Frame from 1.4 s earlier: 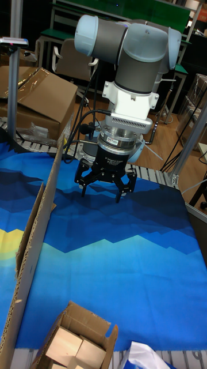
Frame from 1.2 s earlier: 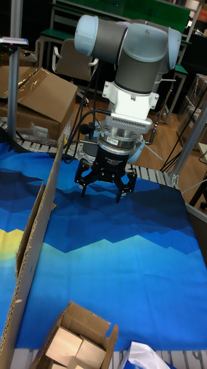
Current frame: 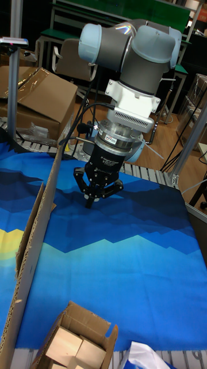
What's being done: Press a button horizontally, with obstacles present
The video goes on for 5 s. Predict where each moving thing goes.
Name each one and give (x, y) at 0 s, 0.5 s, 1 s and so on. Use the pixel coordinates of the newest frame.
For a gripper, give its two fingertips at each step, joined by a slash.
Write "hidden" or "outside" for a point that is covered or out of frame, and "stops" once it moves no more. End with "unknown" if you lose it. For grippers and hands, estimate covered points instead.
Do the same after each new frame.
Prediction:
black two-finger gripper: (86, 207)/(89, 208) (89, 206)/(91, 206) (91, 205)/(94, 205) (92, 205)/(94, 206) (99, 212)/(102, 212) (102, 208)/(105, 209) (105, 204)/(108, 204) (113, 202)/(116, 202) (115, 207)/(118, 207) (117, 203)/(120, 204) (123, 188)/(126, 188)

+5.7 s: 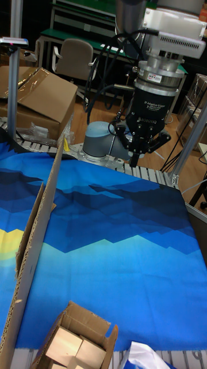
black two-finger gripper: (131, 166)/(134, 167) (124, 166)/(127, 167) (116, 166)/(120, 167) (95, 146)/(99, 147) (74, 137)/(77, 138) (56, 140)/(59, 141) (37, 143)/(41, 143) (32, 143)/(36, 144) (31, 143)/(35, 144) outside outside

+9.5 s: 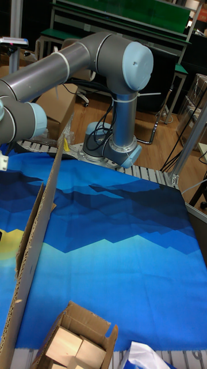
cardboard divider panel: (32, 251) (32, 251) (32, 251) (32, 251) (32, 251) (36, 257) (41, 265) (46, 272) stops

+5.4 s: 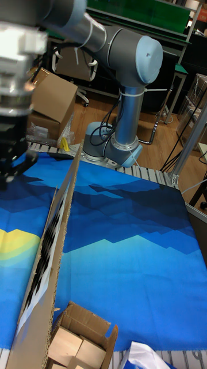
black two-finger gripper: (1, 189)/(4, 190) (36, 176)/(40, 177) (50, 174)/(54, 174) (61, 173)/(65, 174) (78, 180)/(82, 180) (100, 188)/(103, 188) (121, 196)/(125, 196) (117, 222)/(120, 223) (112, 237)/(115, 238) (108, 235)/(111, 236) (107, 236)/(110, 237)

